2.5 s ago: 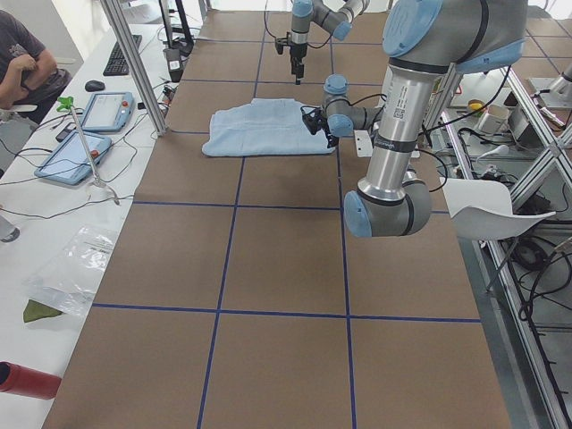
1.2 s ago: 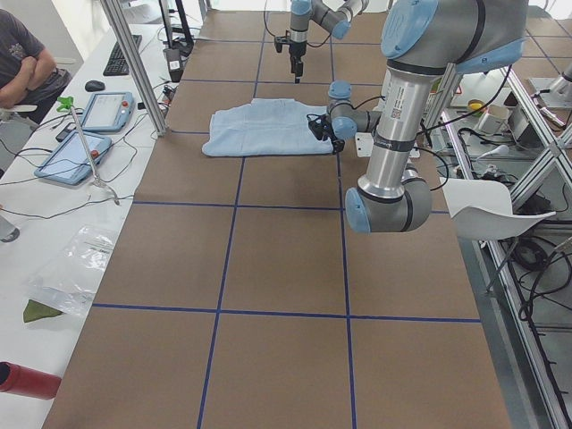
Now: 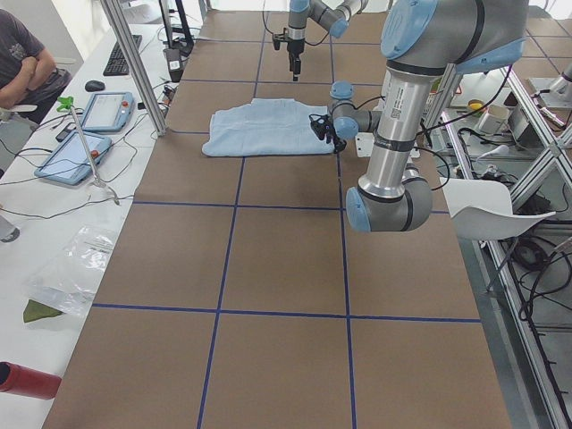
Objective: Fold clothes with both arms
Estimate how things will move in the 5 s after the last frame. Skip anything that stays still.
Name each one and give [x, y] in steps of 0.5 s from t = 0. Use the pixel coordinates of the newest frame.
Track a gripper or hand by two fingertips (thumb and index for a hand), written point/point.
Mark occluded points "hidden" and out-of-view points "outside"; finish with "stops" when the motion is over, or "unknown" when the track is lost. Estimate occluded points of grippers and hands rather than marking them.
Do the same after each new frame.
human hand on the left: [31, 58]/[37, 62] [31, 58]/[37, 62] [31, 58]/[37, 62] [31, 58]/[37, 62] [33, 58]/[40, 62] [38, 56]/[47, 62] [43, 55]/[54, 62] [42, 55]/[53, 63] [41, 55]/[51, 64] [43, 61]/[52, 69] [46, 70]/[56, 75]
robot's left gripper: [336, 153]/[329, 143] [334, 151]/[328, 143] [332, 150]/[330, 146] [331, 153]/[326, 146] [331, 153]/[326, 146] [332, 152]/[327, 145] [331, 152]/[327, 146] [329, 148]/[329, 148] [327, 141]/[327, 141] stops
robot's right gripper: [296, 81]/[292, 72] [296, 81]/[292, 72] [296, 81]/[292, 72] [296, 81]/[293, 72] [296, 81]/[293, 72] [296, 81]/[293, 72] [296, 81]/[293, 72] [296, 81]/[293, 72] [298, 81]/[297, 72] [308, 90]/[312, 82] [318, 104]/[326, 95]

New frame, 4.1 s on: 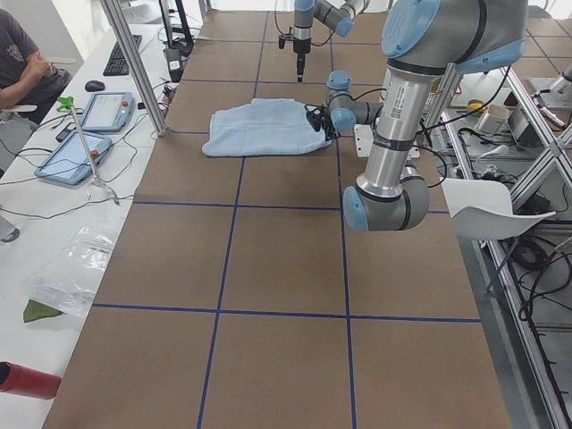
human hand on the left: [40, 55]/[50, 64] [44, 64]/[53, 71] [47, 72]/[57, 77] [49, 81]/[58, 85] [45, 93]/[54, 98] [43, 102]/[52, 107] [43, 102]/[51, 108] [44, 102]/[50, 109] [43, 103]/[49, 110] stops
human hand on the right: outside outside outside [5, 88]/[1, 93] [5, 92]/[1, 99] [10, 96]/[7, 104] [29, 98]/[26, 107] [46, 100]/[44, 109] [45, 99]/[43, 108] stops
robot's right gripper: [300, 83]/[301, 74] [311, 94]/[316, 85] [319, 108]/[328, 99] [322, 115]/[331, 106] [322, 117]/[331, 107] [322, 119]/[331, 109] [324, 119]/[333, 109] [325, 119]/[333, 110] [325, 119]/[332, 111] [326, 118]/[330, 114] [327, 115]/[327, 115]

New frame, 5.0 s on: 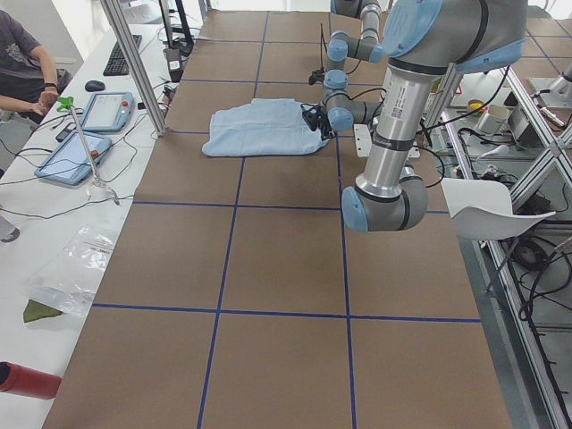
light blue shirt: [267, 129] [267, 128] [268, 127] [284, 125] [297, 126] [303, 129] [305, 131] [303, 131] [300, 131] stops
human hand on the right: [42, 97]/[41, 106] outside outside outside outside outside outside outside [4, 98]/[4, 110] [16, 98]/[16, 108] [34, 97]/[35, 105]
robot's left gripper: [323, 140]/[323, 139] [322, 138]/[322, 138] [328, 132]/[328, 132] [340, 117]/[340, 117] [359, 103]/[359, 103] [351, 106]/[351, 106] [314, 118]/[314, 118] [299, 127]/[299, 127] [291, 133]/[291, 133] [277, 138]/[277, 137] [270, 141]/[270, 141]
robot's right gripper: [327, 115]/[327, 115] [327, 111]/[327, 111] [330, 107]/[330, 107] [340, 97]/[340, 97] [354, 79]/[354, 79] [340, 78]/[340, 78] [326, 91]/[326, 91] [304, 95]/[304, 95] [289, 105]/[289, 105] [278, 106]/[278, 106] [274, 108]/[274, 108]

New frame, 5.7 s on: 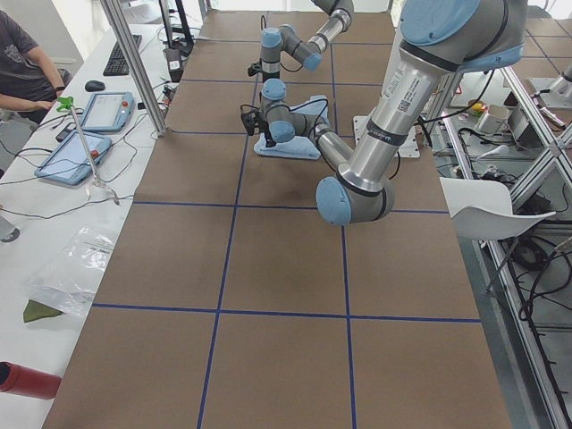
human hand on the left: [47, 102]/[55, 106] [47, 101]/[55, 105] [48, 98]/[56, 101] [48, 94]/[58, 96] [48, 93]/[58, 95] [48, 96]/[57, 100] [48, 99]/[56, 104] stops
human hand on the right: [57, 96]/[59, 102] [57, 95]/[59, 101] [55, 94]/[55, 101] [51, 94]/[48, 102] [48, 95]/[44, 104] [47, 98]/[43, 107] stops
robot's left gripper: [267, 146]/[262, 135] [260, 148]/[252, 130] [262, 146]/[255, 128] [263, 146]/[255, 127] [264, 146]/[256, 128] [263, 149]/[256, 130] [256, 159]/[253, 139] [241, 182]/[243, 160] [231, 227]/[240, 203] [228, 257]/[237, 231] [235, 272]/[242, 245]
robot's right gripper: [268, 111]/[275, 105] [273, 115]/[282, 107] [286, 124]/[291, 115] [279, 131]/[280, 119] [261, 127]/[263, 115] [249, 114]/[252, 103] [243, 91]/[244, 80] [245, 59]/[244, 50] [256, 36]/[253, 28] [263, 18]/[262, 11] [272, 15]/[272, 8]

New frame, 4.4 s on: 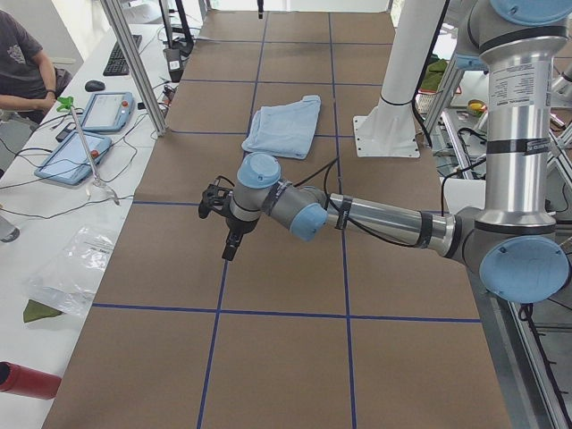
robot's left gripper: [227, 256]/[237, 230] [234, 270]/[242, 242] [240, 274]/[247, 246] [242, 296]/[251, 266] [247, 324]/[254, 292] [248, 320]/[255, 288] stops
robot's right gripper: [262, 20]/[261, 13] [271, 15]/[271, 8] [276, 10]/[276, 3] [284, 7]/outside [288, 4]/outside stops

